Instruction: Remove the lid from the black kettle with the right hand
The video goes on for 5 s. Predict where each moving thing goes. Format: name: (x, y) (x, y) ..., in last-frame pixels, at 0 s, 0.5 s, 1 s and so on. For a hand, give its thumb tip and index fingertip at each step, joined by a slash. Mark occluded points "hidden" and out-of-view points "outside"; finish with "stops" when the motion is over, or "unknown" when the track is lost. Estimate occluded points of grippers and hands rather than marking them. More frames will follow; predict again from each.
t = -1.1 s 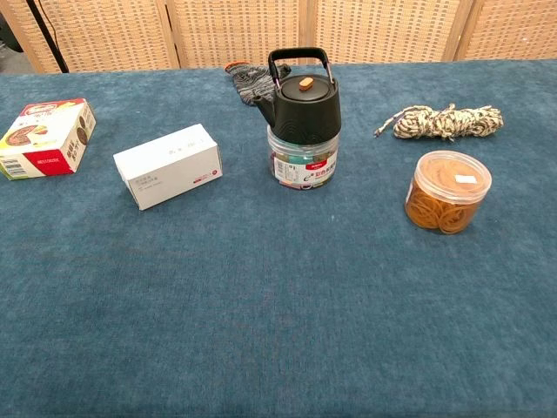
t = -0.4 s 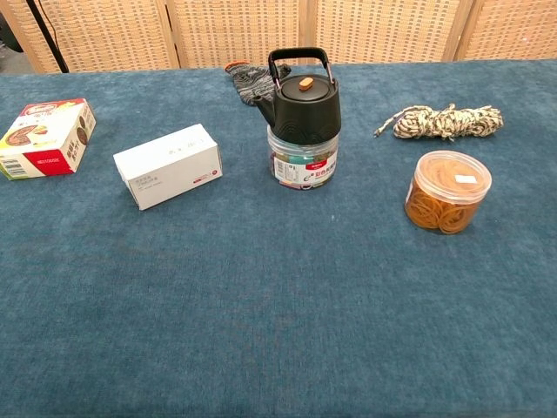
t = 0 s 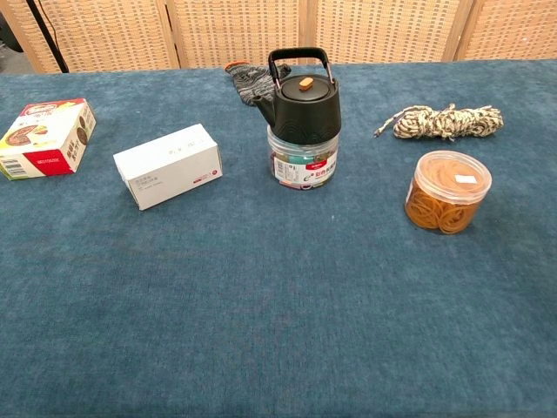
right robot hand: outside outside (305, 69)/(268, 14) (298, 56)/(282, 29) (294, 77)/(279, 56) (298, 87)/(285, 67) (306, 93)/(293, 75) (309, 91)/(301, 78) (306, 91)/(299, 81) (305, 91)/(299, 81) (312, 80)/(305, 66)

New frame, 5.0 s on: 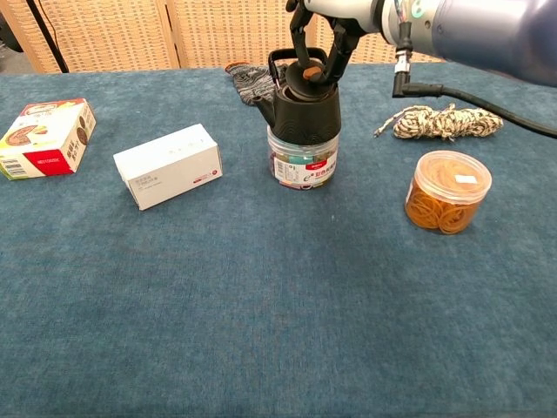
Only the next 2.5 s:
black kettle lid with orange knob: (309, 78) (346, 34) (430, 76) (466, 118) hidden hidden
right robot hand: (312, 80)/(305, 66) (348, 34)/(341, 16) (432, 77)/(426, 60) (464, 130)/(446, 97) (489, 119)/(455, 57) (537, 83)/(502, 14)

